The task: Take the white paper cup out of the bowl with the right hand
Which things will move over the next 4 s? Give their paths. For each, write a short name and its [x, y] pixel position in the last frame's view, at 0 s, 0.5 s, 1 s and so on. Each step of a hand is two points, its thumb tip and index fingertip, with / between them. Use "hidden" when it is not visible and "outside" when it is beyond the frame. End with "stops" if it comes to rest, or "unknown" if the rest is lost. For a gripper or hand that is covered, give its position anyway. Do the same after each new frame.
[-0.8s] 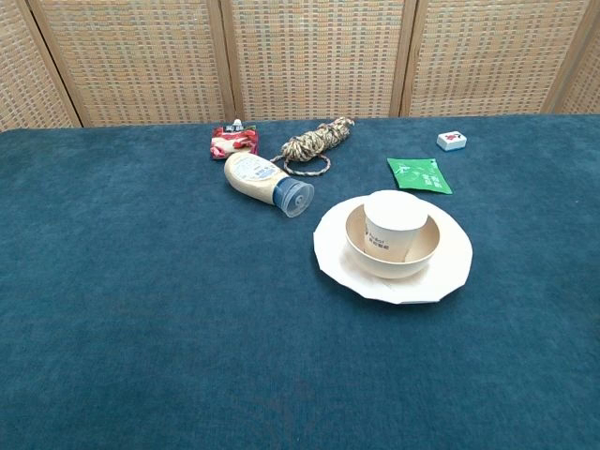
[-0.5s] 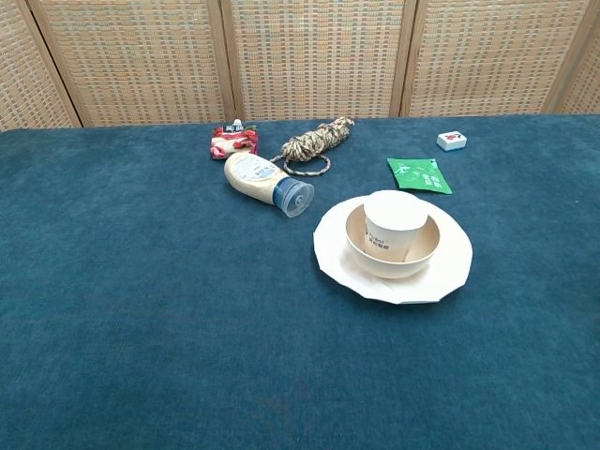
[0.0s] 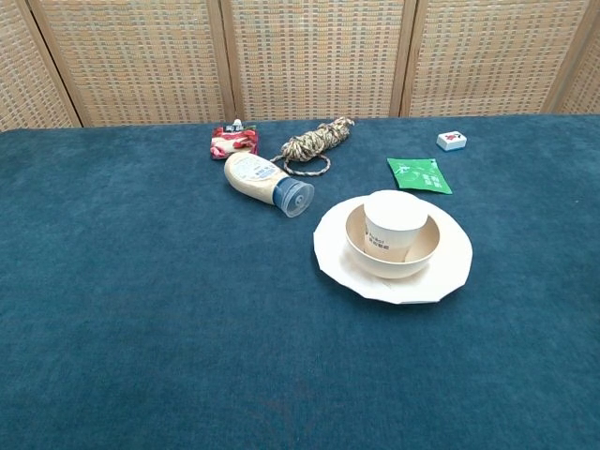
white paper cup: [394, 226] [394, 226] [394, 226] [394, 226] [395, 228] [394, 207] [435, 176] [518, 164] [549, 190]
right robot hand: outside [598, 238]/[538, 104] [493, 233]/[436, 129] [432, 241]/[386, 167] [414, 248]/[377, 191] [407, 220]/[377, 168] [444, 183]/[421, 136] [527, 171]/[509, 126] [558, 197]/[542, 154]

